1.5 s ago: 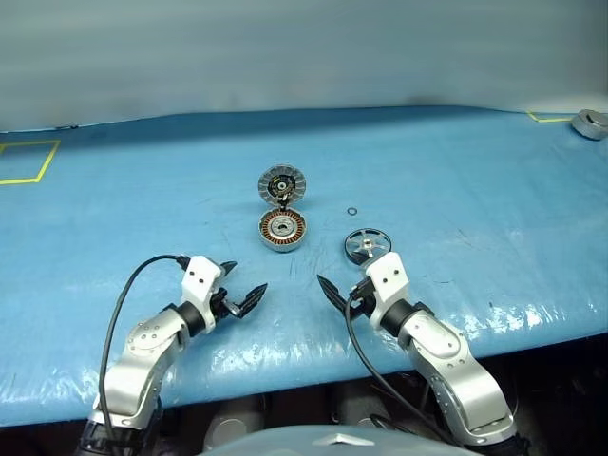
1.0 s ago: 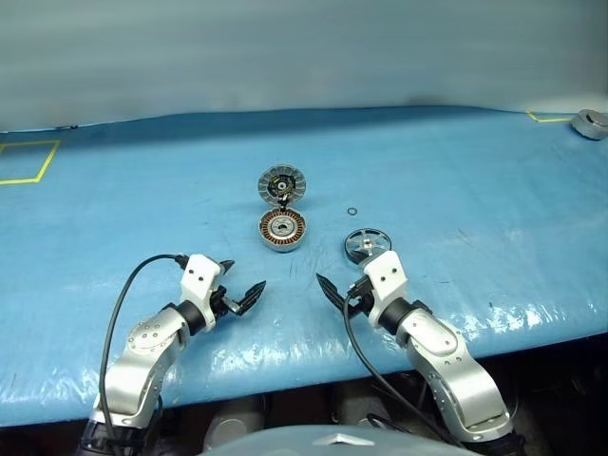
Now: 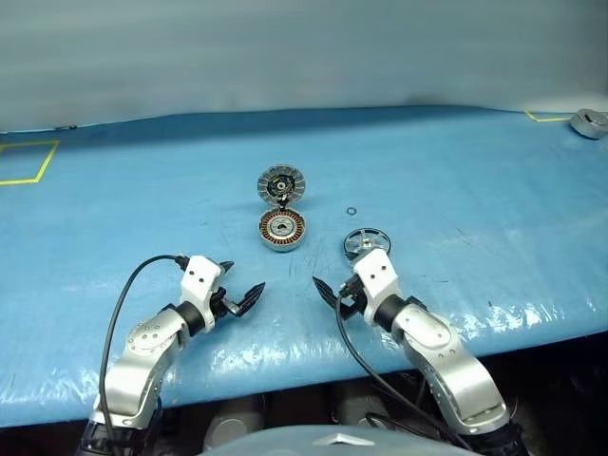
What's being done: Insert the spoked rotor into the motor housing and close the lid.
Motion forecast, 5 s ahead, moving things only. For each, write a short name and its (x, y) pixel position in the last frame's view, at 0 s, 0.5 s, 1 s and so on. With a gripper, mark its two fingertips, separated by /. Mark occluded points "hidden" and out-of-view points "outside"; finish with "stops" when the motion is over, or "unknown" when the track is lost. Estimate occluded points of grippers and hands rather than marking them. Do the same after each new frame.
motor housing with copper coils: (282, 230) (281, 230) (280, 230) (282, 238) (278, 272) (276, 281) stops
round silver motor lid: (282, 185) (280, 185) (279, 185) (278, 191) (282, 227) (282, 233) stops
small black ring washer: (352, 211) hidden hidden hidden (349, 215) (350, 214) (349, 211) (349, 211) hidden hidden (321, 224)
left gripper: (234, 262)/(265, 282) (236, 269)/(267, 291) (238, 275)/(269, 299) (237, 276)/(268, 298) (225, 270)/(258, 293) (226, 270)/(258, 293) (238, 272)/(267, 300) (245, 275)/(274, 305) stops
right gripper: (313, 276)/(346, 253) (294, 271)/(315, 235) (275, 266)/(284, 218) (276, 256)/(282, 217) (270, 291)/(280, 251) (262, 308)/(277, 257) (331, 243)/(354, 215) (346, 213)/(367, 203) (343, 212)/(357, 206) (342, 206)/(348, 202) (320, 226)/(323, 221)

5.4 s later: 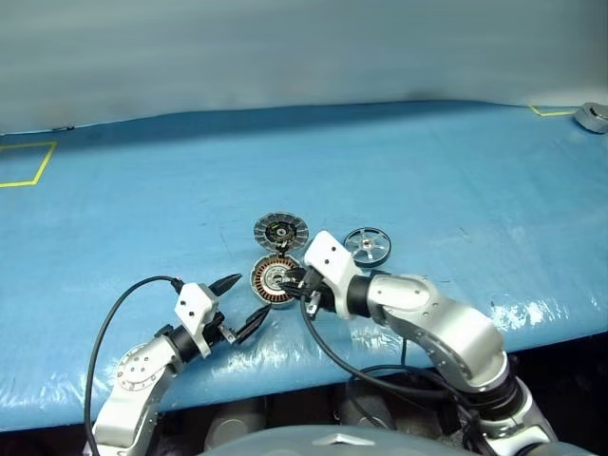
right gripper: (279, 285)/(283, 276) (275, 277)/(278, 273) (273, 278)/(275, 275) (272, 277)/(275, 274) (272, 278)/(275, 275) (273, 279)/(276, 276) (276, 277)/(280, 273) stops

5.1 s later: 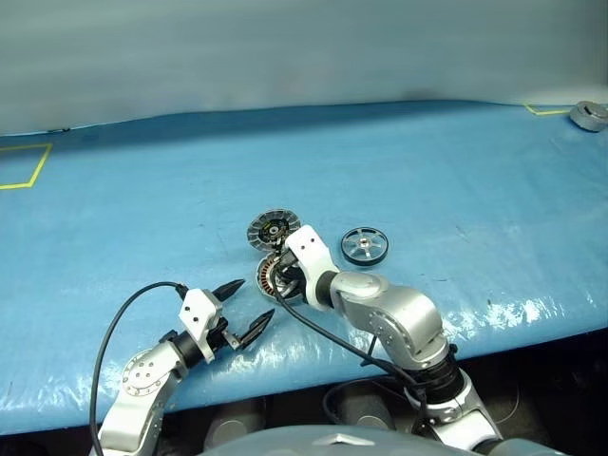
spoked rotor: (365, 247) (365, 247) (365, 247) (365, 247) (366, 247) (368, 248) (370, 248) (372, 256) (369, 237) (291, 284) (282, 273)
right gripper: (278, 275)/(281, 271) (278, 276)/(281, 272) (278, 278)/(281, 274) (280, 276)/(283, 272) (306, 268)/(311, 261) (369, 248)/(377, 234) (368, 254)/(378, 239) (368, 259)/(372, 252) (363, 246)/(368, 238) (294, 300)/(297, 291) (281, 283)/(286, 276)

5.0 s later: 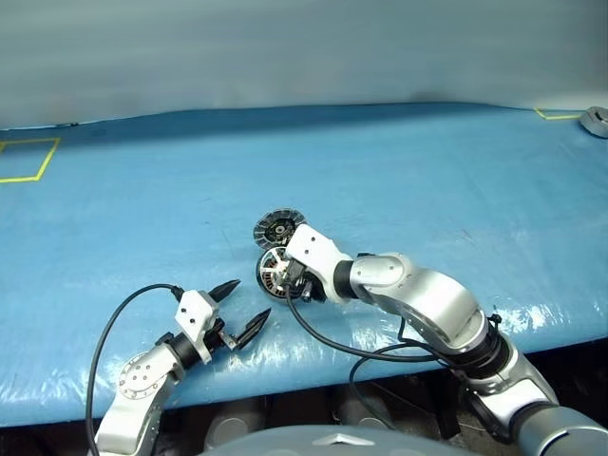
round silver motor lid: (280, 230) (280, 230) (279, 230) (278, 230) (278, 230) (278, 230) (279, 230) (279, 229) (281, 238) (286, 265) (287, 270)
left gripper: (240, 280)/(271, 308) (242, 278)/(272, 306) (242, 277)/(273, 307) (241, 278)/(272, 308) (241, 278)/(272, 308) (240, 279)/(271, 308) (211, 262)/(244, 281) (223, 216)/(236, 224) (259, 207)/(262, 210) (285, 247)/(288, 251) (287, 247)/(288, 250)
right gripper: (281, 283)/(286, 276) (286, 282)/(291, 274) (289, 286)/(297, 270) (287, 285)/(296, 266) (280, 269)/(284, 266) (272, 272)/(276, 268) (284, 261)/(287, 257) (307, 277)/(309, 273) (317, 289)/(320, 286) (315, 290)/(318, 286) (331, 281)/(335, 278)

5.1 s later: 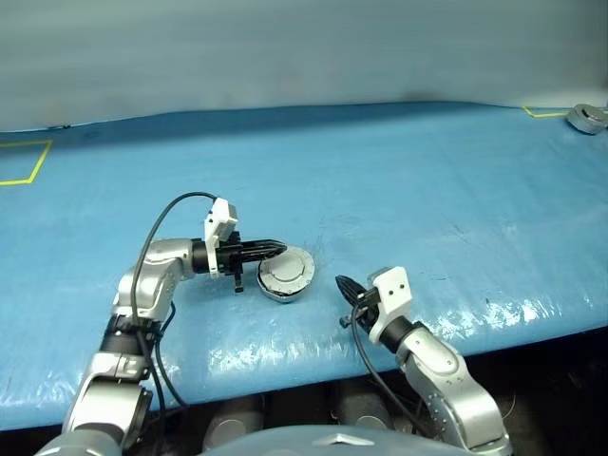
left gripper: (286, 245)/(287, 248) (253, 271)/(256, 274) (253, 291)/(257, 293) (252, 288)/(255, 290) (251, 287)/(254, 289) (253, 285)/(256, 288) (253, 286)/(257, 288) (253, 285)/(257, 287) (252, 283)/(256, 285) (246, 270)/(250, 272) (245, 264)/(249, 266)
right gripper: (335, 278)/(339, 276) (302, 264)/(316, 238) (281, 286)/(296, 248) (278, 284)/(292, 252) (274, 286)/(289, 254) (274, 284)/(287, 253) (275, 285)/(286, 252) (279, 281)/(291, 251) (279, 280)/(292, 250) (275, 281)/(288, 251) (271, 281)/(285, 250)

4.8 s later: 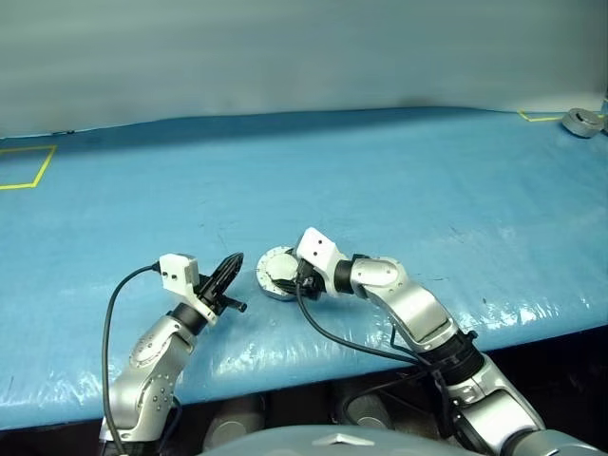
left gripper: (239, 253)/(243, 255) (255, 280)/(257, 284) (254, 290)/(257, 293) (254, 290)/(257, 293) (255, 291)/(258, 294) (257, 292)/(259, 295) stops

